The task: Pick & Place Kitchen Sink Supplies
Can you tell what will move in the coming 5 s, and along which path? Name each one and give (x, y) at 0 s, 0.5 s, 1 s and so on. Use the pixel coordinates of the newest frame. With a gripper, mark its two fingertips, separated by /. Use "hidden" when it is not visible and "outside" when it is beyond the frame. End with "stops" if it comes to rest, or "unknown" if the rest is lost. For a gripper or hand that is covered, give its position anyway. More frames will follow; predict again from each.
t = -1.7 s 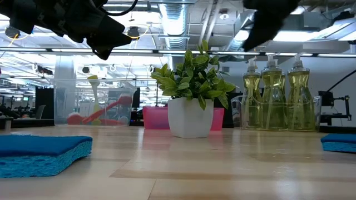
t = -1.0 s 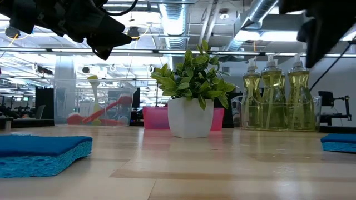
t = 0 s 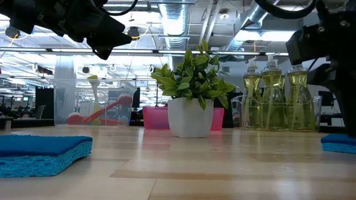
blue sponge: (349, 144) (349, 144) (349, 144) (335, 144) (332, 144) stops
right gripper: (355, 139)/(349, 137) (355, 141)/(350, 138) (355, 142)/(350, 139) (330, 98)/(326, 94) (349, 126)/(342, 123) (353, 138)/(346, 135) (349, 138)/(336, 135) (347, 138)/(330, 135) (343, 138)/(325, 135) (343, 139)/(327, 137) (340, 139)/(330, 137)

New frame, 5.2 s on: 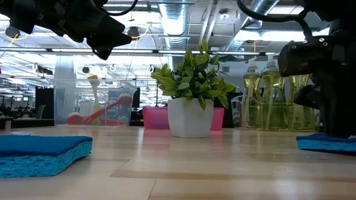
blue sponge: (333, 144) (324, 142) (238, 45) (186, 14) (187, 41) hidden hidden hidden hidden hidden hidden
left gripper: (131, 40)/(105, 59) (131, 40)/(105, 59) (131, 40)/(105, 59) (131, 40)/(105, 59) (131, 40)/(105, 59) (131, 40)/(105, 59) (131, 40)/(105, 59) (131, 40)/(105, 59) (125, 52)/(100, 68) (112, 56)/(90, 72) (98, 58)/(80, 73)
right gripper: (338, 138)/(330, 137) (313, 133)/(307, 132) (234, 31)/(236, 35) outside (191, 33)/(194, 37) (192, 40)/(198, 43) (194, 49)/(203, 52) (195, 51)/(206, 53) (196, 47)/(207, 49) (208, 39)/(216, 41) (222, 30)/(228, 33)

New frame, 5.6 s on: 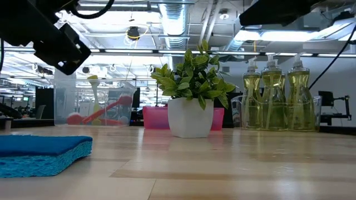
blue sponge: (34, 155) (34, 155) (34, 155) (34, 134) (42, 120) (46, 139) (47, 141) (48, 140) (51, 139) (58, 124) (87, 57)
left gripper: (81, 59)/(68, 74) (77, 107)/(72, 103) (23, 141)/(51, 140) (28, 138)/(53, 139) (42, 132)/(61, 133) (75, 74)/(91, 69) (85, 101)/(91, 98) (86, 119)/(89, 116) (84, 130)/(89, 127) (86, 124)/(90, 122) (96, 54)/(100, 55)
right gripper: (239, 19)/(241, 24) (240, 33)/(242, 36) (234, 29)/(236, 33) (234, 29)/(236, 33) (233, 31)/(235, 34) (233, 31)/(235, 35) (233, 32)/(235, 36) (233, 32)/(235, 36) (233, 32)/(235, 36) (232, 32)/(235, 36) (229, 35)/(231, 39)

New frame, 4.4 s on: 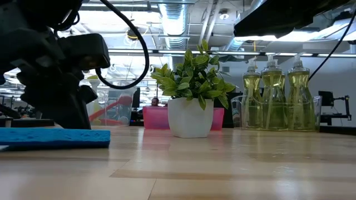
blue sponge: (52, 138) (81, 71) (111, 18) (144, 22) (157, 56) (163, 72) (161, 83) hidden hidden hidden hidden
left gripper: (83, 138)/(88, 135) (94, 68)/(98, 69) (109, 12)/(112, 16) (141, 13)/(139, 16) (153, 49)/(151, 51) (159, 65)/(157, 67) (162, 66)/(155, 68) (162, 51)/(154, 53) (163, 32)/(155, 34) outside outside
right gripper: (233, 32)/(235, 36) (229, 34)/(232, 39) (226, 34)/(228, 39) (221, 24)/(224, 28) (219, 27)/(221, 31) (219, 30)/(221, 34) (219, 31)/(221, 34) (220, 32)/(222, 36) stops

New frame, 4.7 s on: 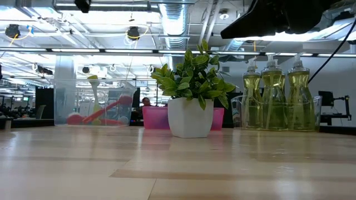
right gripper: (220, 34)/(222, 38) (222, 31)/(225, 36) (224, 28)/(227, 34) (225, 26)/(229, 33) (222, 20)/(227, 25) (219, 11)/(224, 13) outside (307, 4)/(309, 20) (311, 7)/(311, 27) (312, 13)/(312, 36) (307, 27)/(306, 51)

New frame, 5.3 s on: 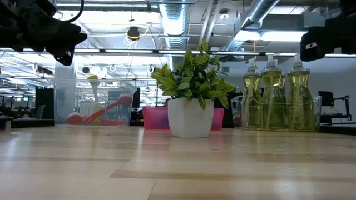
right gripper: (303, 36)/(303, 60) (297, 38)/(299, 65) (288, 45)/(296, 67) (288, 45)/(297, 69) stops

